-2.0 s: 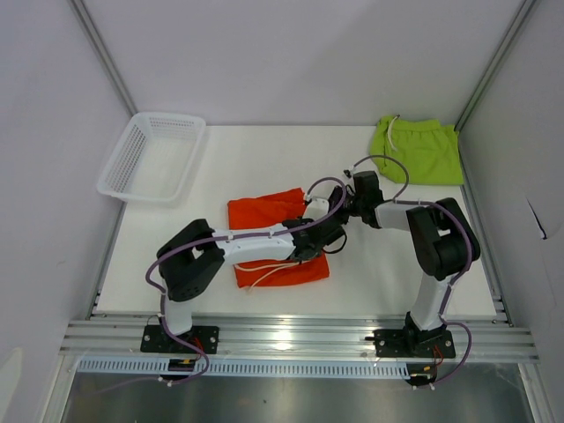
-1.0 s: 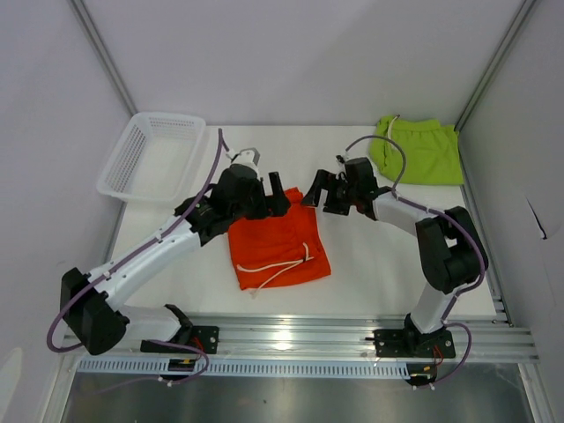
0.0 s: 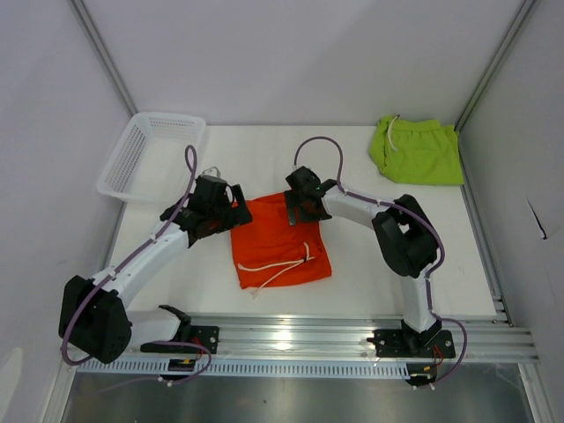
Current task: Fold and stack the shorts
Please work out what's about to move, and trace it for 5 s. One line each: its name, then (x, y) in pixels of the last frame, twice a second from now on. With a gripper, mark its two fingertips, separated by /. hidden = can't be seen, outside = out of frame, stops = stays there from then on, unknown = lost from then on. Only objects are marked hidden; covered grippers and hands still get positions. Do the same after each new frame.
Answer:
orange shorts: (279, 240) (279, 239) (273, 245) (271, 245) (271, 244) (271, 244) (271, 244) (271, 244) (270, 237) (286, 235) (296, 227)
robot's left gripper: (222, 226)/(249, 216) (220, 237)/(245, 226) (222, 240)/(246, 228) (219, 234)/(242, 222) (209, 240)/(233, 227) (203, 227)/(227, 213) (197, 225)/(221, 210) (199, 229)/(223, 214) (199, 227)/(223, 213) (204, 229)/(228, 216) (229, 234)/(253, 224)
robot's right gripper: (296, 222)/(319, 218) (300, 221)/(313, 219) (288, 220)/(301, 215) (285, 227)/(298, 221) (283, 215)/(310, 208) (281, 242)/(308, 254) (273, 258)/(293, 280) (268, 266)/(284, 286) (274, 267)/(277, 272) (316, 259)/(316, 259) (322, 218)/(348, 222)

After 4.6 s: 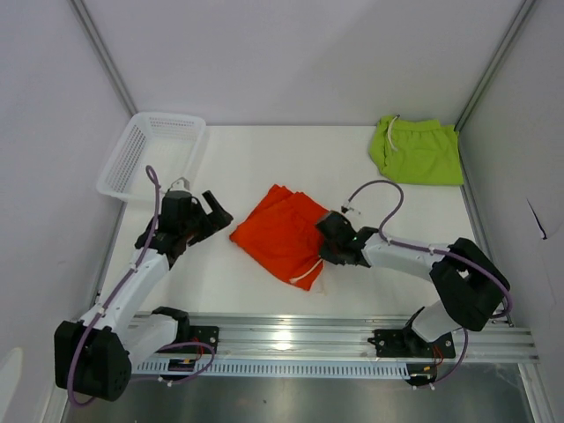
orange shorts: (289, 235) (298, 226) (298, 226) (298, 226) (298, 226) (297, 226) (300, 226) (303, 226) (303, 226) (303, 226) (309, 224)
robot's left gripper: (207, 230)/(230, 217) (232, 232)/(256, 222) (240, 213)/(265, 206) (247, 216)/(270, 211) (255, 217)/(274, 213) (261, 218)/(267, 216) (270, 220)/(270, 220) (262, 220)/(282, 215) (264, 217)/(284, 212) (276, 219)/(285, 218) (282, 218)/(282, 218)
robot's right gripper: (323, 254)/(323, 254) (322, 218)/(347, 222) (329, 223)/(354, 228) (326, 224)/(346, 229) (328, 225)/(338, 228) (329, 227)/(334, 228) (332, 228)/(332, 228) (340, 221)/(340, 221) (337, 221)/(337, 221) (337, 222)/(337, 222) (341, 220)/(341, 220)

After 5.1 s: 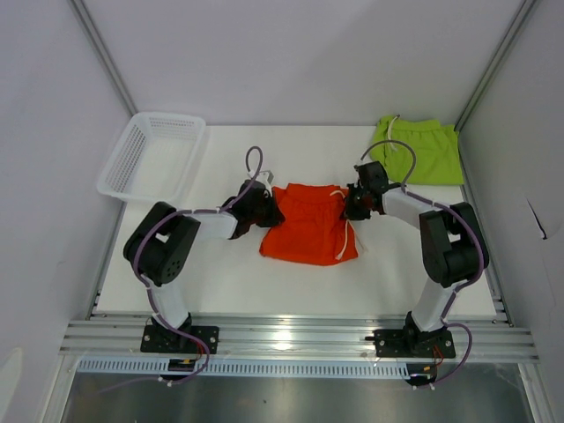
orange shorts: (310, 224) (335, 191) (361, 167) (386, 148) (392, 139) (379, 145) (310, 158) (293, 244) (291, 250) stops
robot's left gripper: (283, 218)/(283, 218) (312, 182)/(312, 182) (349, 152)/(349, 152) (365, 136)/(365, 136) (370, 129)/(370, 129) (360, 136)/(360, 136) (279, 121)/(279, 121) (259, 241)/(259, 241) (239, 244)/(259, 233) (228, 240)/(250, 230) (226, 242)/(249, 233)
robot's right gripper: (342, 218)/(342, 218) (359, 186)/(359, 186) (395, 150)/(395, 150) (419, 134)/(419, 134) (426, 123)/(426, 123) (414, 128)/(414, 128) (343, 140)/(343, 140) (330, 238)/(330, 238) (342, 216)/(363, 220) (364, 155)/(388, 157) (370, 164)/(391, 162)

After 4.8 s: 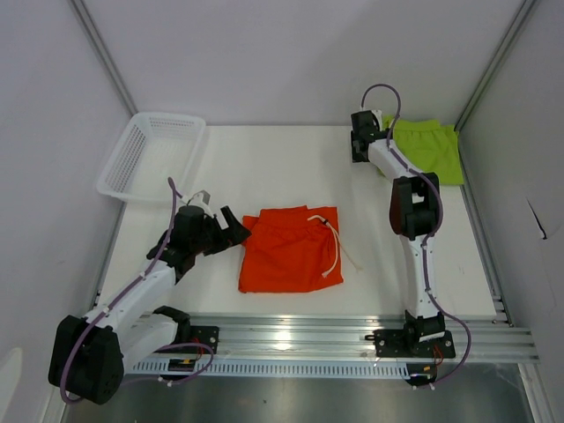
orange shorts: (291, 250) (291, 250) (291, 250) (291, 250) (291, 250) (291, 250) (291, 250) (289, 251) (285, 251) (285, 236) (302, 214)
lime green shorts: (417, 152) (417, 152) (401, 164) (373, 180) (364, 182) stops
robot's left gripper: (226, 241)/(249, 232) (226, 242)/(249, 233) (226, 243)/(249, 234) (226, 243)/(249, 234) (226, 247)/(250, 238) (232, 242)/(255, 235) (238, 240)/(258, 234) (246, 241)/(258, 238) (250, 238)/(250, 238) (248, 224)/(248, 224) (273, 198)/(273, 198)
robot's right gripper: (366, 159)/(388, 158) (382, 165)/(389, 164) (375, 179)/(375, 179) (329, 202)/(332, 201) (326, 208)/(350, 206) (319, 234)/(341, 237) (319, 240)/(333, 241) (317, 239)/(325, 239) (313, 239)/(313, 239) (310, 219)/(310, 219) (330, 198)/(330, 198)

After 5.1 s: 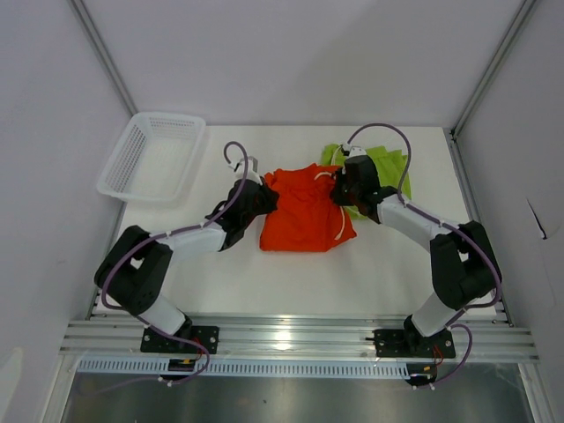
orange shorts: (306, 210) (343, 184) (366, 174) (367, 179) (368, 179) (368, 179) (370, 178) (384, 171) (398, 163) (411, 157) (412, 155)
lime green shorts: (364, 182) (364, 182) (364, 182) (365, 182) (365, 182) (365, 182) (367, 181) (381, 173) (395, 166) (407, 158) (408, 157)
robot's left gripper: (277, 194)/(277, 194) (318, 168)/(318, 168) (343, 154)/(343, 154) (342, 165)/(342, 165) (323, 173)/(341, 167) (314, 158)/(338, 153) (276, 160)/(303, 155) (247, 203)/(274, 199) (241, 217)/(268, 215) (241, 221)/(268, 219) (238, 222)/(265, 220)
robot's right gripper: (333, 195)/(333, 195) (370, 172)/(370, 172) (395, 163)/(395, 163) (396, 167)/(396, 167) (392, 170)/(408, 177) (407, 139)/(432, 152) (356, 171)/(382, 175) (347, 180)/(372, 180) (379, 175)/(405, 177) (395, 161)/(421, 159) (398, 156)/(424, 154)

